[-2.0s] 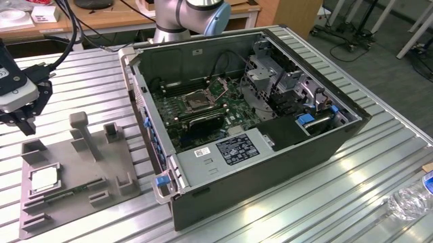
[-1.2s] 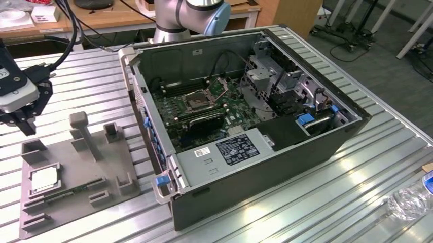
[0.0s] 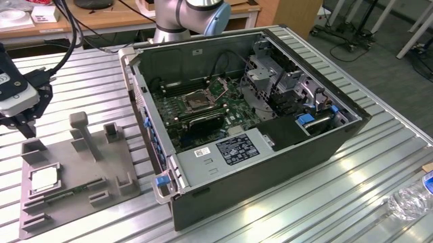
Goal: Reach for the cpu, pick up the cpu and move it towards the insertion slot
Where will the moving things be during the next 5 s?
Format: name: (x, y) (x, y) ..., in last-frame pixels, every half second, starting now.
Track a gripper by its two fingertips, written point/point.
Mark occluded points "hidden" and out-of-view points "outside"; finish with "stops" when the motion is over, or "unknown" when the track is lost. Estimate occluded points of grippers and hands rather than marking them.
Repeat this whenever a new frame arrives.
gripper: (42, 144)/(42, 144) (40, 146)/(39, 146) (38, 147)/(37, 147) (37, 147)/(36, 147) (36, 147)/(36, 148) (35, 148)/(35, 148) (35, 149)/(35, 150) stops

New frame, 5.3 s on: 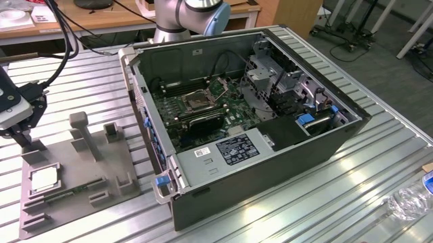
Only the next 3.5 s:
gripper: (38, 152)/(38, 152) (38, 152)/(38, 152) (38, 154)/(37, 154) (37, 157)/(37, 158) (38, 162)/(37, 162) (39, 164)/(38, 165) stops

